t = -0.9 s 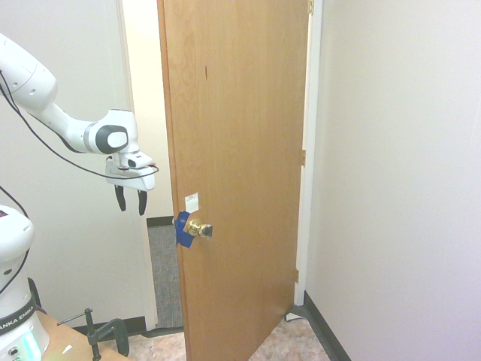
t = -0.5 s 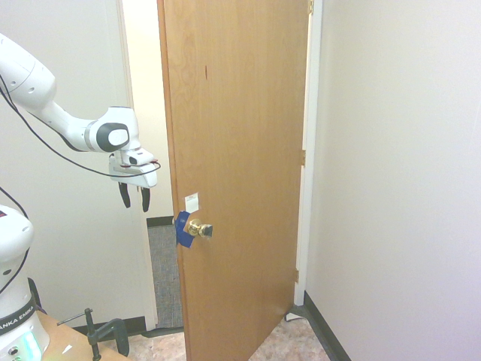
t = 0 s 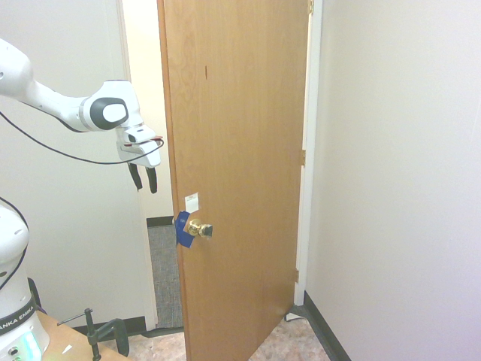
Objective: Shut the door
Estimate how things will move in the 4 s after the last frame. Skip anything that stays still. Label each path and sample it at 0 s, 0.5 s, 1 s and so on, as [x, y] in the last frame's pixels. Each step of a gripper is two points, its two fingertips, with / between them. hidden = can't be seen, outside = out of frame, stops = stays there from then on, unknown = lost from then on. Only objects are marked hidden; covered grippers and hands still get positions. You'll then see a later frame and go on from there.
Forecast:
wooden door: [238, 170] [238, 170] [238, 170] [236, 169] [229, 165] [222, 161] [219, 158] [219, 156] [219, 154]
robot gripper: [140, 188]/[154, 193] [157, 193]/[168, 199] [174, 198]/[181, 205] [187, 200]/[193, 208] [186, 190]/[196, 196] [186, 181]/[198, 185] [182, 172]/[196, 175] [176, 164]/[191, 167] [171, 156]/[186, 158]

